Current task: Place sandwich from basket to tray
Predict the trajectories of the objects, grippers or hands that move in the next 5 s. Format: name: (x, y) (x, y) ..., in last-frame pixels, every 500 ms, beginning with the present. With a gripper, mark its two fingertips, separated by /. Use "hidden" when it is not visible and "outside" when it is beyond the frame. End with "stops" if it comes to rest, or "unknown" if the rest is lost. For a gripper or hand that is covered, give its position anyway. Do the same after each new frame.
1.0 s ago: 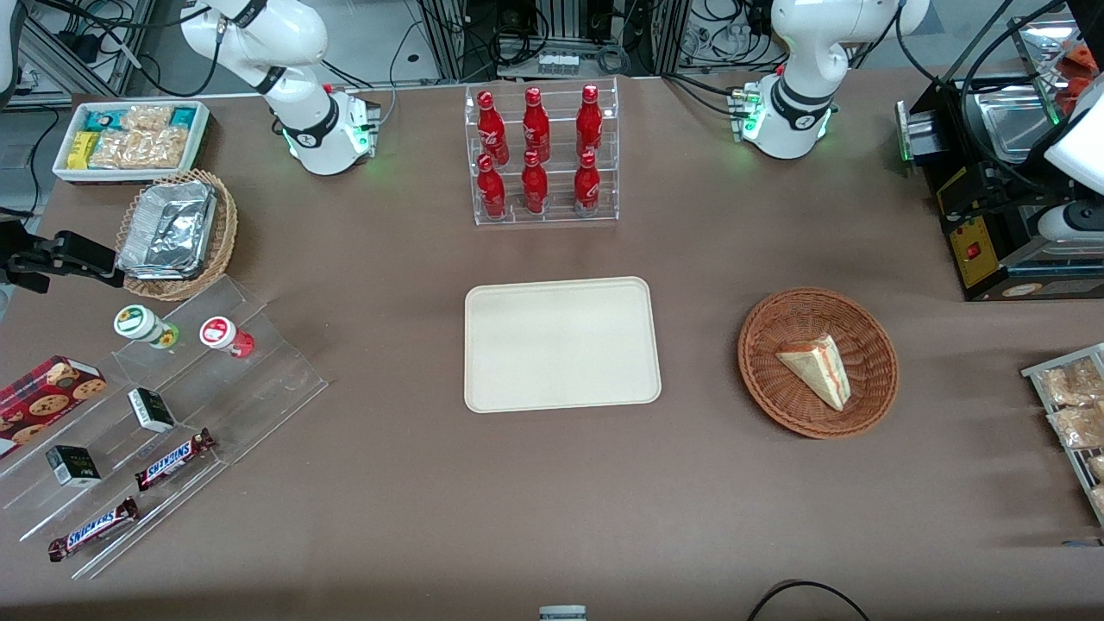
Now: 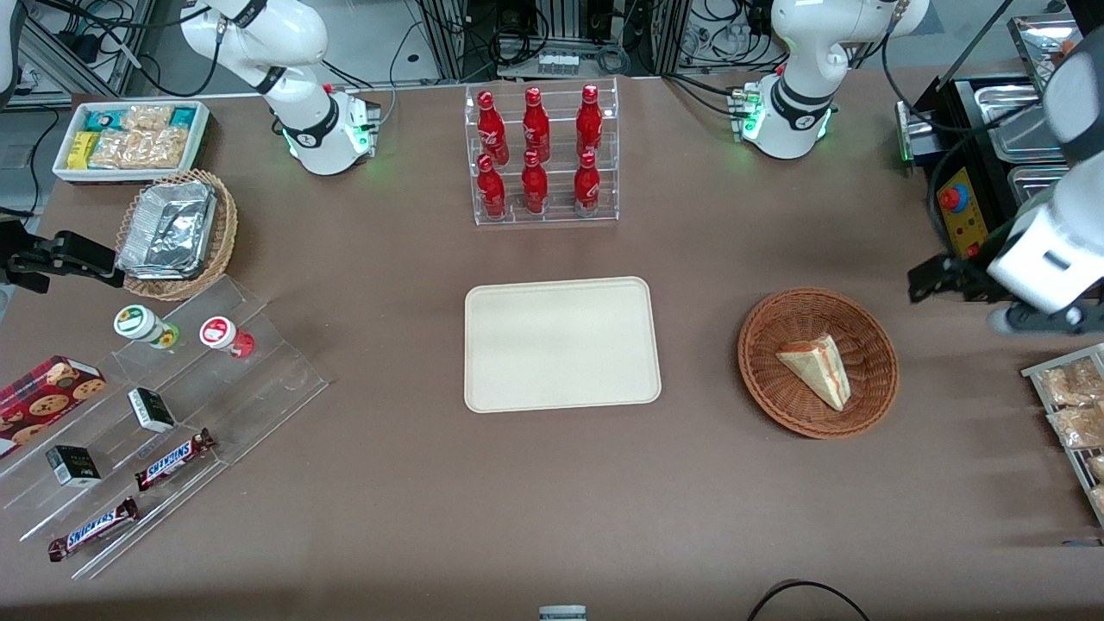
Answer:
wrapped triangular sandwich: (819, 369) (819, 369) (819, 369) (819, 369) (819, 369) (819, 369) (819, 369) (819, 373) (793, 370) (761, 364) (686, 357)
gripper: (914, 298)/(983, 296) (876, 342)/(933, 329) (841, 360)/(885, 337) (824, 351)/(864, 328) (814, 359)/(851, 335) (803, 366)/(840, 342) (804, 365)/(832, 347) (812, 362)/(823, 355) (819, 357)/(826, 354) (760, 341)/(769, 339) (646, 327)/(654, 327)

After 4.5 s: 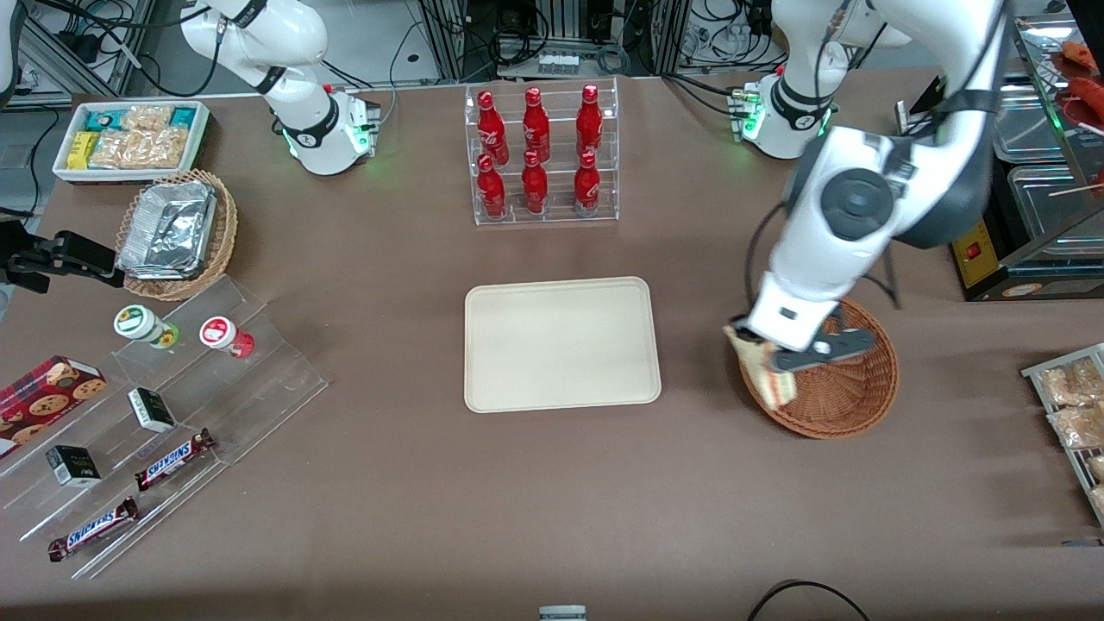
wrapped triangular sandwich: (761, 364) (684, 356) (608, 349) (550, 340) stops
gripper: (758, 341)/(766, 338) (643, 327)/(652, 327) (561, 321)/(569, 321) (545, 322)/(552, 322) (543, 318)/(553, 319) (529, 317)/(571, 320) (542, 315)/(593, 314) (627, 271)/(688, 260) (756, 231)/(825, 218) (859, 245)/(932, 233) (914, 250)/(988, 238)

